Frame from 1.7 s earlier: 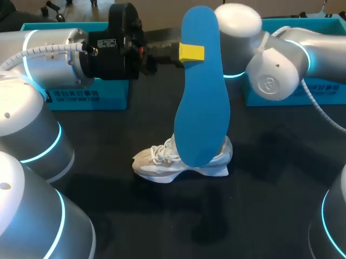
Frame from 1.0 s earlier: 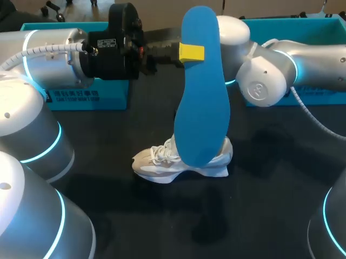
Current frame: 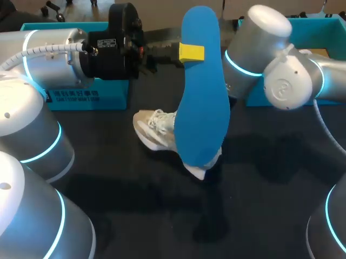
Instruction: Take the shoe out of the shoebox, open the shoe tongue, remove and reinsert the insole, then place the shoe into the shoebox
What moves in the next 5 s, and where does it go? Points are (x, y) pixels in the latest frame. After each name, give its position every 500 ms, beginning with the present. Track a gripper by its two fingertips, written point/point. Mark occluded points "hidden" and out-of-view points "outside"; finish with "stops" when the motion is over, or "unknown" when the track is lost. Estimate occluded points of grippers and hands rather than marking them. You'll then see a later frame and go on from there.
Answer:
white and beige sneaker: (178, 142) (179, 141) (182, 140) (189, 139) (191, 144) (192, 149) stops
blue and black insole: (202, 89) (202, 89) (202, 89) (202, 89) (202, 89) (202, 89) (202, 89) (202, 89) (202, 89) (200, 85) (194, 75)
robot's left gripper: (205, 54)/(204, 53) (205, 54)/(204, 53) (205, 54)/(204, 53) (205, 54)/(204, 53) (205, 54)/(204, 53) (205, 54)/(204, 53) (205, 54)/(204, 53) (205, 54)/(204, 53) (205, 54)/(204, 53) (204, 53)/(204, 53) (194, 53)/(193, 53)
robot's right gripper: (196, 140)/(197, 139) (196, 144)/(197, 143) (197, 144)/(198, 143) (203, 148)/(204, 148) (205, 154)/(206, 154) (203, 155)/(207, 156) (191, 144)/(212, 147) (195, 132)/(216, 135) (196, 131)/(216, 135) (206, 123)/(223, 131) (224, 108)/(236, 121)

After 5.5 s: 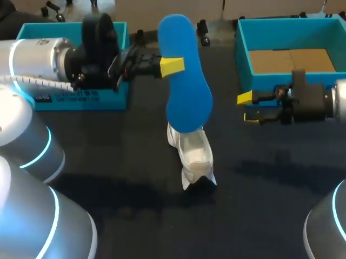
blue and black insole: (185, 74) (185, 77) (184, 75) (182, 73) (181, 74) (172, 80) (176, 87) (182, 93) (190, 97) (198, 99) (201, 94)
robot's left gripper: (184, 61)/(184, 63) (185, 71)/(185, 73) (179, 67)/(179, 69) (180, 66)/(179, 68) (179, 69)/(178, 72) (168, 81)/(167, 83) (167, 99)/(167, 100) (178, 104)/(178, 105) (192, 106)/(192, 107) (203, 108)/(202, 109) (206, 104)/(206, 105)
robot's right gripper: (238, 102)/(244, 117) (238, 102)/(242, 118) (244, 87)/(246, 107) (247, 76)/(248, 98) (239, 77)/(239, 101) (239, 77)/(239, 101) (234, 76)/(235, 100) (221, 70)/(223, 95) (210, 74)/(211, 89) (204, 77)/(205, 88) (204, 82)/(204, 84)

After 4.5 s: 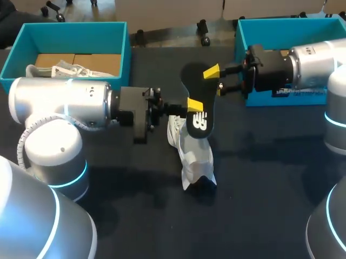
blue and black insole: (198, 99) (201, 94) (202, 93) (203, 96) (204, 98) (203, 100) (201, 103) (201, 105) (202, 106) (204, 105) (206, 105)
robot's left gripper: (203, 108)/(202, 109) (206, 104)/(206, 105) (201, 102)/(197, 112) (185, 97)/(174, 117) (177, 84)/(160, 105) (183, 69)/(160, 90) (191, 57)/(162, 76) (206, 46)/(172, 59) (222, 43)/(185, 51) (231, 42)/(192, 44) (240, 37)/(201, 42)
robot's right gripper: (204, 77)/(205, 88) (204, 82)/(204, 84) (205, 82)/(205, 83) (208, 86)/(208, 87) (205, 89)/(205, 90) (204, 92)/(204, 93) (202, 94)/(203, 95) (202, 95)/(202, 96) (203, 97)/(203, 98) (205, 96)/(205, 97) (207, 95)/(207, 96)

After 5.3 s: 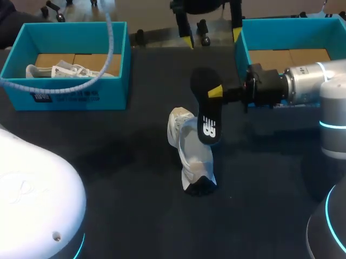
blue and black insole: (208, 105) (211, 104) (215, 101) (218, 100) (221, 97) (219, 97) (215, 96) (210, 97) (206, 99) (202, 101) (200, 101)
robot's left gripper: (232, 39)/(194, 46) (225, 36)/(189, 48) (216, 42)/(184, 60) (202, 52)/(175, 74) (196, 63)/(175, 87) (193, 65)/(181, 91) (191, 68)/(186, 93) (193, 70)/(193, 95) (202, 69)/(202, 94) (204, 75)/(203, 86) (204, 81)/(204, 83)
robot's right gripper: (208, 96)/(208, 97) (213, 94)/(213, 95) (217, 92)/(217, 93) (220, 90)/(220, 91) (222, 88)/(222, 89) (222, 87)/(222, 88) (216, 85)/(216, 86) (212, 87)/(212, 88) (205, 90)/(205, 91) (202, 91)/(202, 92) (201, 91)/(201, 92)

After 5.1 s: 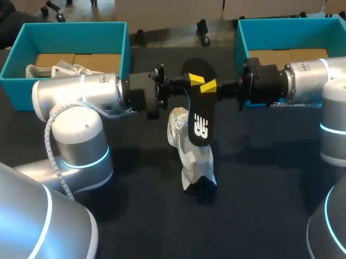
blue and black insole: (200, 101) (198, 108) (193, 116) (188, 125) (183, 133) (178, 140) (173, 146) (174, 152) (176, 158) (179, 160) (181, 161)
robot's left gripper: (204, 82)/(204, 83) (203, 88)/(203, 90) (199, 96)/(199, 98) (194, 104)/(194, 106) (188, 115)/(188, 117) (186, 122)/(186, 125) (180, 128)/(180, 130) (179, 134)/(179, 137) (183, 140)/(183, 143) (185, 145)/(185, 147) (187, 146)/(187, 148)
robot's right gripper: (201, 91)/(201, 92) (204, 87)/(206, 102) (213, 84)/(221, 100) (212, 90)/(229, 99) (211, 90)/(230, 98) (209, 99)/(228, 98) (213, 115)/(225, 99) (225, 140)/(227, 112) (226, 137)/(228, 109) (229, 145)/(231, 117) (240, 160)/(240, 131)

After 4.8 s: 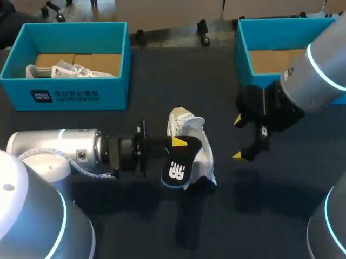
blue and black insole: (181, 161) (182, 161) (182, 161) (182, 163) (182, 162) (179, 158) (178, 148) (187, 147) (196, 145) (203, 144) (207, 144)
robot's left gripper: (187, 145)/(187, 147) (187, 146)/(187, 148) (187, 146)/(187, 148) (187, 146)/(187, 148) (190, 149)/(190, 151) (186, 149)/(186, 151) (185, 147)/(185, 149) (193, 148)/(193, 150) (203, 147)/(203, 149) (208, 144)/(208, 146) (211, 144)/(212, 146)
robot's right gripper: (237, 157)/(237, 128) (244, 163)/(241, 133) (242, 162)/(239, 134) (238, 158)/(234, 130) (237, 159)/(234, 130) (237, 159)/(234, 130) (237, 159)/(234, 130) (246, 163)/(243, 135) stops

